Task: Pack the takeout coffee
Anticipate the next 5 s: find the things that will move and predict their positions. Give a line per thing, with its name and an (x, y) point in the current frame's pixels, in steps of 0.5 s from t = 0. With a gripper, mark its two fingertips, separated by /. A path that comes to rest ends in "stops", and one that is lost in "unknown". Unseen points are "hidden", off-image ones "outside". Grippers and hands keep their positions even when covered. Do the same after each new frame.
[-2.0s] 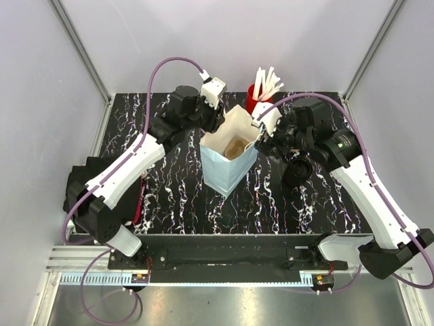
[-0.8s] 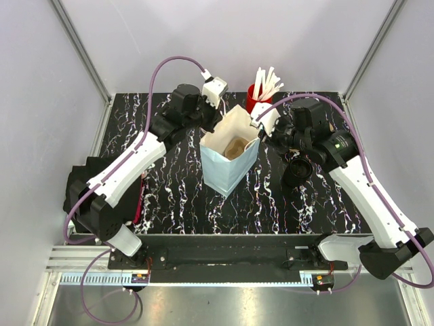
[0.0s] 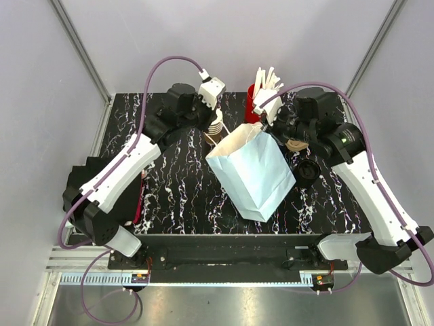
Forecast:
light blue paper bag: (251, 171) (256, 159) (253, 158) (253, 158) (250, 157) (230, 150) (230, 163) (227, 165) (197, 156) (175, 152) (160, 142)
brown pulp cup carrier: hidden hidden hidden hidden hidden (226, 153) (234, 166) (231, 168) (202, 158) (180, 154) (165, 144)
robot's left gripper: (216, 115)/(216, 116) (198, 109)/(209, 115) (216, 103)/(228, 112) (225, 101)/(236, 109) (234, 101)/(234, 101) (218, 99)/(218, 99) (214, 124)/(214, 124) (205, 117)/(205, 117) (176, 113)/(176, 113) (144, 112)/(144, 112) (128, 103)/(128, 103)
robot's right gripper: (262, 127)/(262, 127) (266, 130)/(266, 130) (268, 149)/(268, 149) (268, 151)/(268, 151) (267, 150)/(267, 150) (264, 149)/(264, 149) (257, 160)/(261, 150) (257, 158)/(267, 132) (257, 140)/(274, 117) (254, 125)/(274, 106) (243, 111)/(262, 96)

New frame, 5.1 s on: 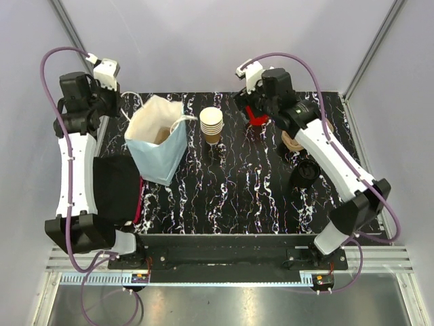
light blue paper bag: (157, 140) (150, 133) stops
brown pulp cup carrier: (161, 141) (155, 135) (155, 134) (155, 134) hidden (155, 134) stops
robot's left gripper: (123, 101)/(123, 101) (118, 97)/(133, 101) (102, 89)/(133, 97) (112, 90)/(137, 103) (116, 89)/(136, 101) (74, 81)/(115, 90) (83, 82)/(124, 91) (140, 107)/(168, 121) (153, 118)/(177, 131) (156, 118)/(180, 132) (157, 118)/(180, 133)
robot's right gripper: (240, 109)/(258, 96) (229, 108)/(244, 100) (227, 113)/(244, 104) (233, 112)/(251, 97) (235, 117)/(252, 101) (233, 116)/(250, 100) (234, 107)/(253, 94) (228, 101)/(245, 92) (221, 104)/(232, 100) (216, 113)/(223, 109) (218, 113)/(221, 111)

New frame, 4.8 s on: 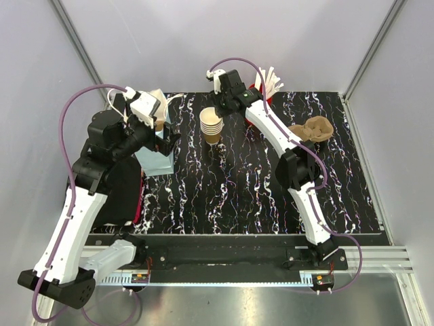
brown paper cup: (212, 121) (211, 121) (210, 122) (210, 121) (209, 114) (214, 114) (229, 143) (237, 164) (232, 164) (236, 175) (243, 181)
robot's left gripper: (157, 118)/(180, 133) (157, 118)/(180, 133) (157, 118)/(180, 133) (158, 119)/(181, 133) (158, 119)/(181, 134) (159, 119)/(181, 134) (162, 120)/(184, 136) (176, 130)/(195, 147) (179, 134)/(197, 152) (180, 134)/(197, 151) (176, 133)/(195, 150)
robot's right gripper: (217, 113)/(221, 111) (219, 112)/(220, 112) (219, 112)/(219, 112) (219, 111)/(219, 111) (217, 102)/(217, 102) (220, 87)/(220, 87) (238, 121)/(238, 121) (243, 152)/(243, 152) (236, 154)/(236, 154) (237, 156)/(238, 155) (232, 170)/(242, 156)

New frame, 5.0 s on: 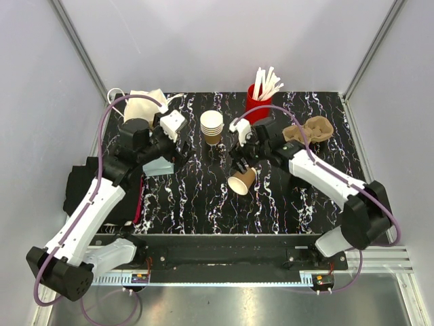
brown paper cup: (242, 181) (248, 185) (249, 187) (244, 185) (236, 188) (231, 188) hidden hidden (227, 182) (232, 174) (232, 176)
robot's left gripper: (177, 133)/(195, 150) (170, 131)/(190, 147) (168, 132)/(188, 147) (167, 132)/(187, 146) (166, 132)/(187, 146) (166, 132)/(186, 146) (160, 131)/(181, 143) (158, 130)/(180, 142) (157, 130)/(178, 141) stops
robot's right gripper: (232, 166)/(242, 154) (243, 192)/(250, 175) (254, 186)/(257, 179) (252, 173)/(253, 172) (241, 163)/(242, 162) (231, 184)/(237, 171) (225, 193)/(229, 180) (226, 173)/(226, 173) (232, 166)/(232, 166) (238, 165)/(238, 165) (235, 169)/(243, 162)

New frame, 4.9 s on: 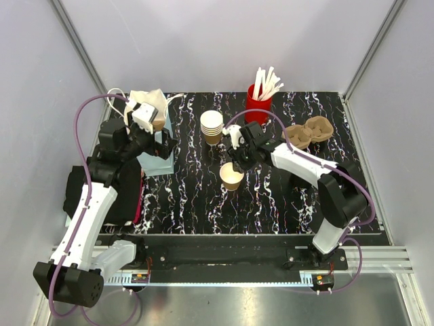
black cup lid: hidden (308, 170) (308, 170) (308, 170) (308, 170) (308, 168) (301, 152) (277, 135) (255, 141) (243, 145) (244, 147)
robot's left gripper: (155, 129)/(177, 140) (159, 130)/(179, 142) (162, 131)/(181, 144) (163, 131)/(182, 144) (163, 132)/(182, 145) (163, 132)/(182, 145) (173, 134)/(191, 150) (197, 130)/(211, 153) (208, 120)/(223, 143) (217, 120)/(231, 143) (228, 126)/(230, 156)
robot's right gripper: (235, 169)/(240, 165) (261, 146)/(274, 137) (293, 173)/(301, 166) (297, 179)/(303, 175) (300, 177)/(301, 176) (302, 171)/(303, 171) (294, 159)/(294, 158) (269, 140)/(269, 139) (257, 139)/(257, 138) (244, 147)/(244, 146) (243, 154)/(243, 154)

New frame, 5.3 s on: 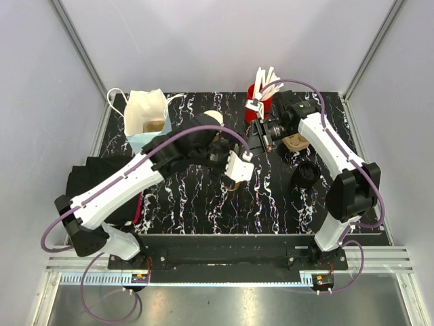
black cup lid: (245, 149) (246, 150) (246, 151) (246, 151) hidden (245, 142) (249, 136) stops
robot's left gripper: (242, 143)/(235, 172) (243, 150)/(235, 173) (242, 151)/(237, 166) (240, 159)/(239, 163) (237, 167)/(236, 171) (240, 138)/(242, 141) (245, 136)/(247, 137) (249, 140)/(251, 140) stops
robot's right gripper: (239, 158)/(239, 158) (240, 160)/(240, 159) (240, 160)/(240, 160) (241, 161)/(241, 160) (262, 139)/(268, 128) (276, 156)/(287, 133) (257, 168)/(261, 147) (249, 160)/(253, 142) (251, 154)/(254, 146) (251, 153)/(253, 146) (251, 148)/(251, 147)

